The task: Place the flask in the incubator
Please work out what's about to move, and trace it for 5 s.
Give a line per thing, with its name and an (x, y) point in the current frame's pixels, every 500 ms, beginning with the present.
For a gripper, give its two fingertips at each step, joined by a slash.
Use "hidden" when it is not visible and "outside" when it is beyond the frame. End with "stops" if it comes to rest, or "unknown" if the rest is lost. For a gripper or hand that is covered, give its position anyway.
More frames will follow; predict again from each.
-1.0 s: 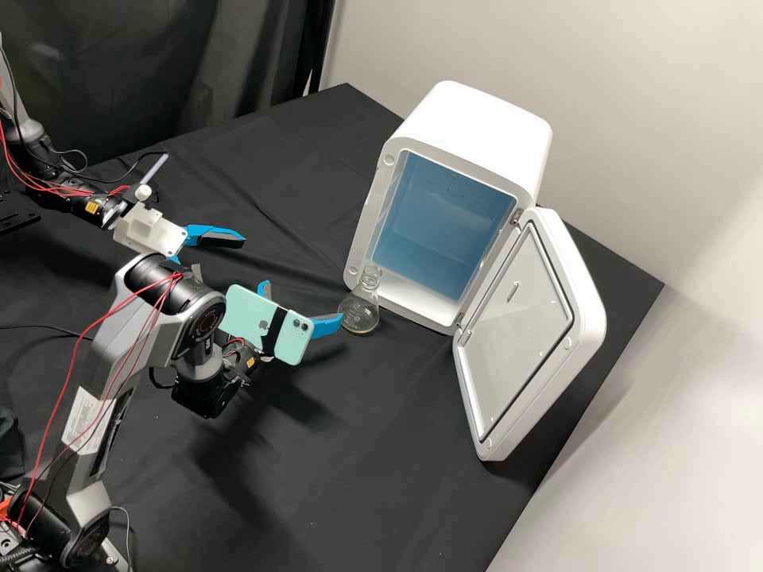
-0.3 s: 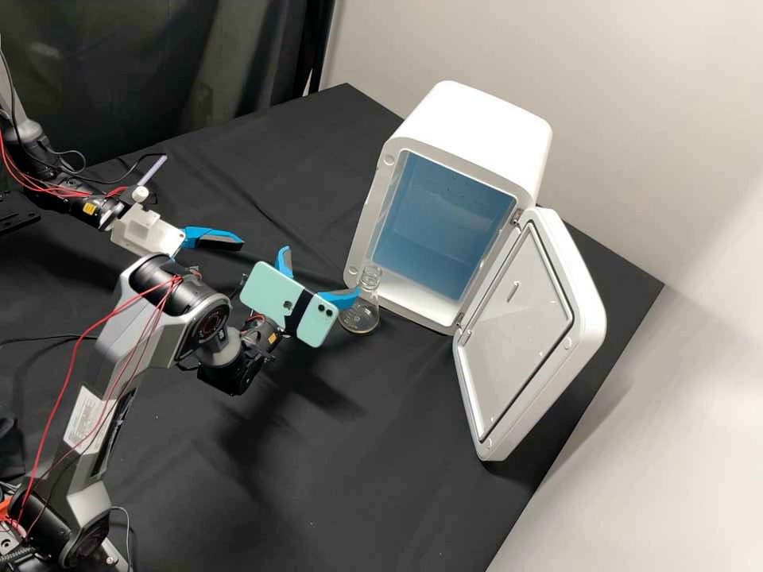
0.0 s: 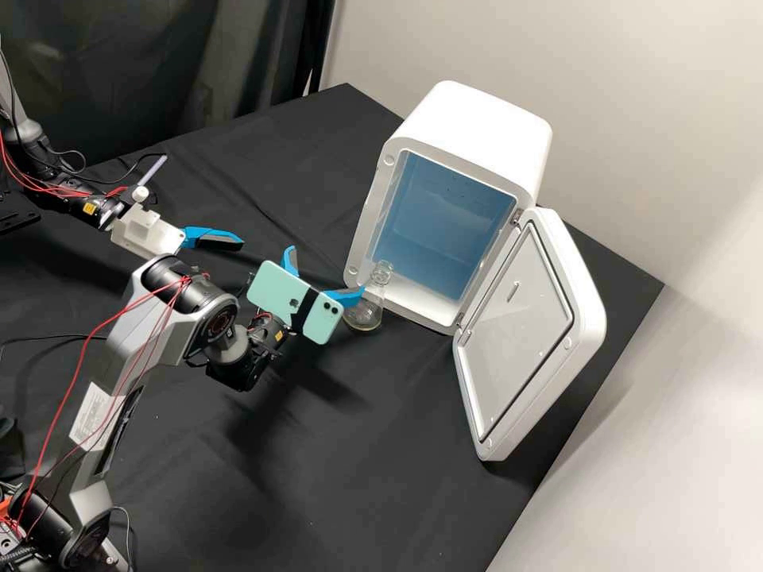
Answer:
clear glass conical flask: (368, 299) (388, 305) (372, 311) (381, 314) stops
right gripper: (294, 246)/(365, 286) (323, 264)/(391, 311) (336, 272)/(402, 321) (337, 273)/(403, 322) (344, 279)/(411, 329) (349, 286)/(415, 335) (349, 287)/(415, 337) (350, 287)/(413, 336) (358, 291)/(408, 330) (368, 295)/(403, 324) (370, 296)/(403, 324)

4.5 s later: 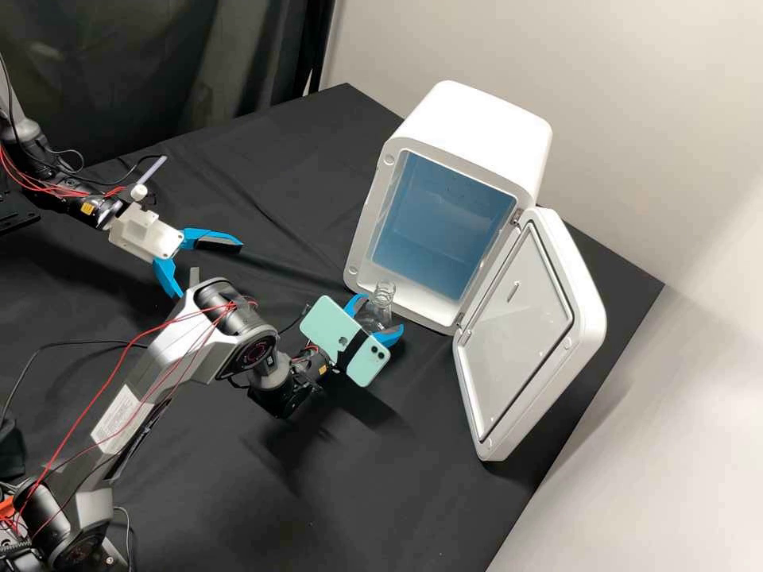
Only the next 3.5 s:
clear glass conical flask: (376, 317) (376, 318) (377, 318) (393, 315) (409, 288) (421, 294) (423, 282) (424, 273)
right gripper: (368, 296)/(403, 324) (370, 296)/(403, 324) (371, 297)/(403, 323) (387, 293)/(420, 322) (403, 268)/(436, 294) (414, 275)/(446, 302) (414, 266)/(447, 291) (415, 259)/(447, 282)

